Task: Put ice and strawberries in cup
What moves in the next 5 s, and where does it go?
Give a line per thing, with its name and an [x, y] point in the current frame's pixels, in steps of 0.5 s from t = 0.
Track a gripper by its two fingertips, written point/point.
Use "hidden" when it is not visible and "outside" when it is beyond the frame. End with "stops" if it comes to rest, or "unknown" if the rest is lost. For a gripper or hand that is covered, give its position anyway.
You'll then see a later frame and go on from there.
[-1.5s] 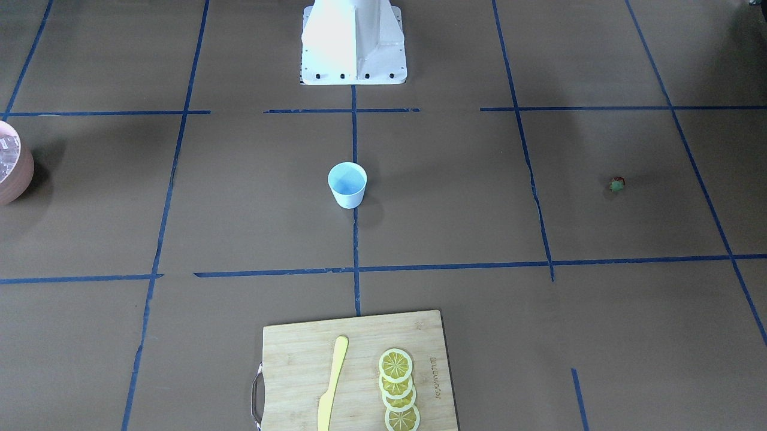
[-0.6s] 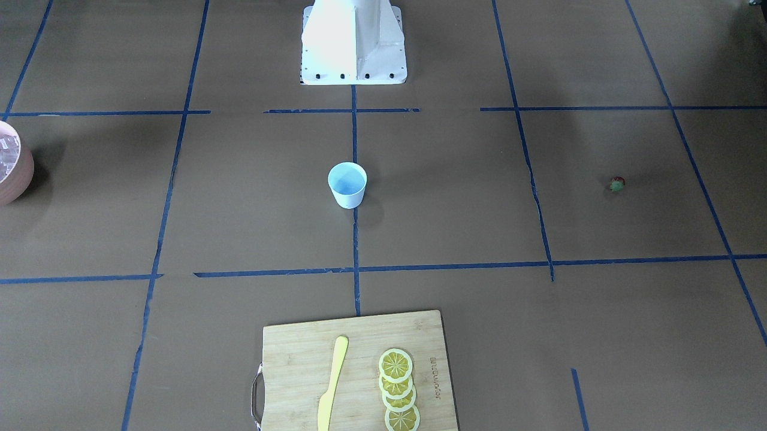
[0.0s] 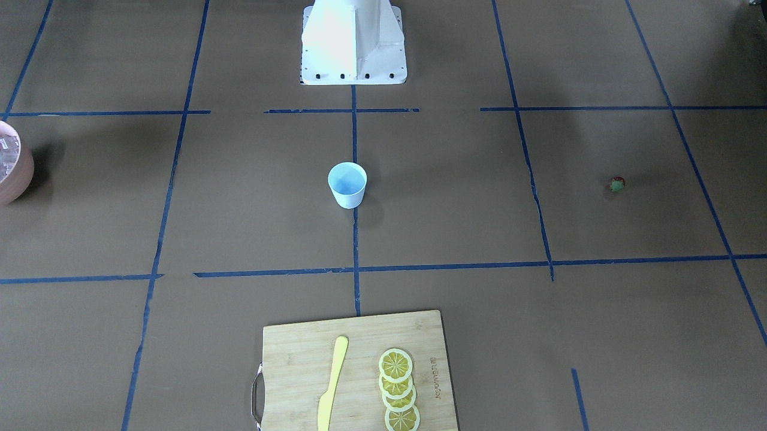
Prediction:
clear ice cube: hidden hidden hidden hidden hidden hidden hidden hidden [135, 214] [225, 202] [311, 190]
left gripper: outside outside outside outside outside outside outside outside [129, 219]/[145, 212] [219, 207]/[234, 202] [304, 195]/[319, 192]

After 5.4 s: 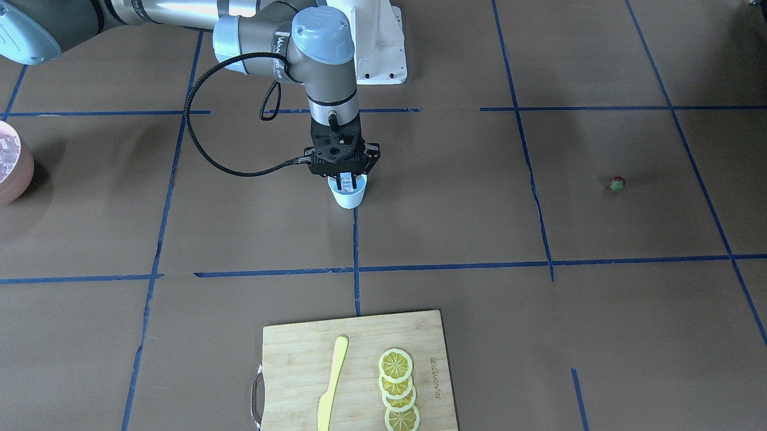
left gripper: [339, 188]/[355, 187] [334, 181]/[360, 180] [301, 180]/[336, 176] [209, 191]/[254, 181] [117, 203]/[172, 186] outside outside outside outside outside outside

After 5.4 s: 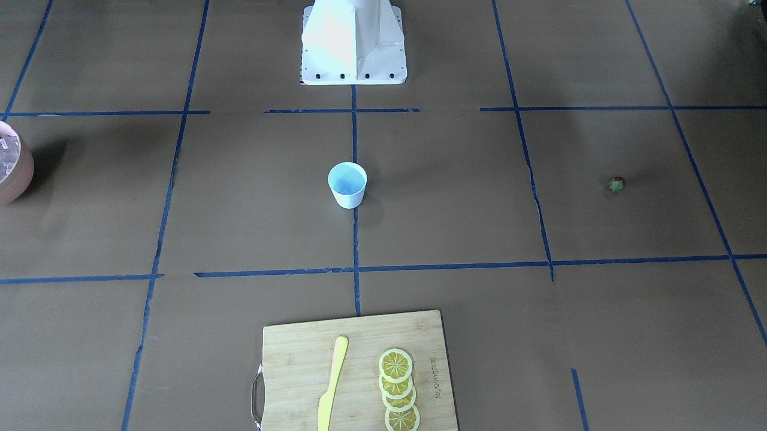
clear ice cube: hidden hidden hidden hidden hidden hidden hidden [82, 168] [178, 160] [273, 152] hidden
left gripper: outside outside outside outside outside outside outside [77, 173]/[92, 166] [171, 164]/[187, 160] [265, 155]/[283, 154] [313, 154]/[335, 155]

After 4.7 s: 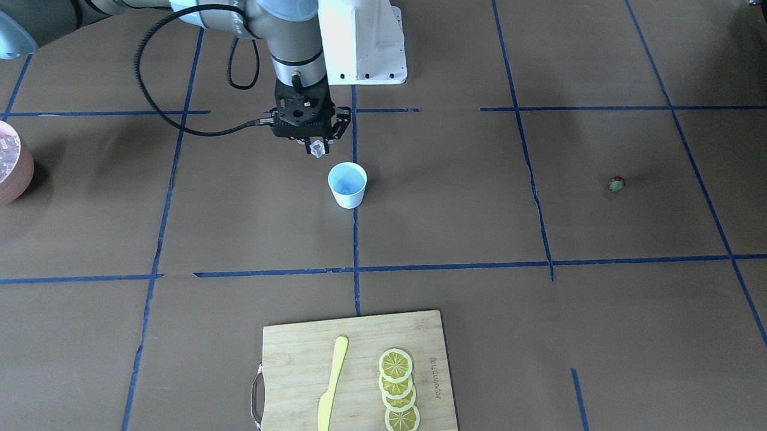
left gripper: [309, 151]/[327, 151] [315, 157]/[342, 158] [322, 164]/[356, 165] [328, 171]/[371, 172] [285, 176]/[336, 172] [186, 167]/[230, 163] [75, 155]/[110, 151] [0, 146]/[28, 142] outside outside outside

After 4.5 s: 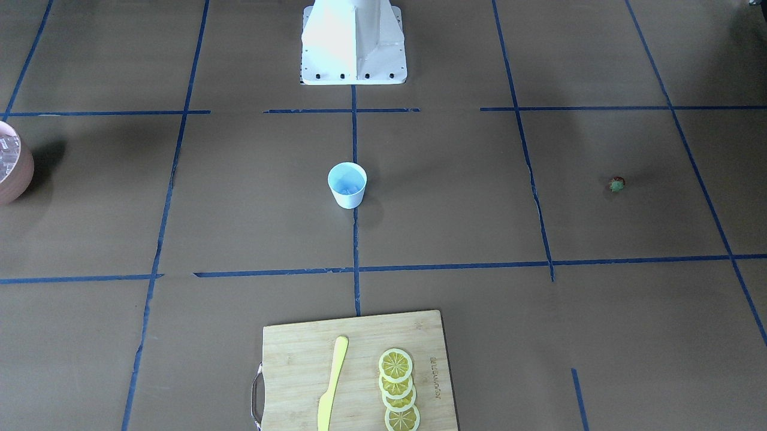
clear ice cube: hidden hidden hidden hidden [49, 189] [164, 186] [285, 183] [308, 185] [332, 186] [346, 187] [346, 187]
left gripper: outside outside outside outside [40, 192]/[56, 186] [155, 188]/[171, 184] [276, 184]/[293, 181] [297, 179]/[319, 178] [318, 174]/[344, 174] [318, 177]/[354, 177] [282, 192]/[337, 191]

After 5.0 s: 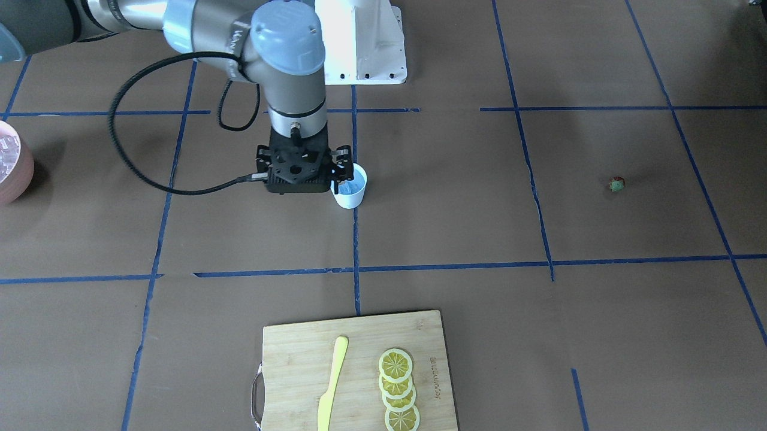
right gripper: outside outside outside outside outside [658, 153]/[705, 158] [645, 159]/[690, 164] [626, 168]/[670, 171] [608, 177]/[650, 179] [603, 180]/[638, 182] [605, 181]/[632, 183]

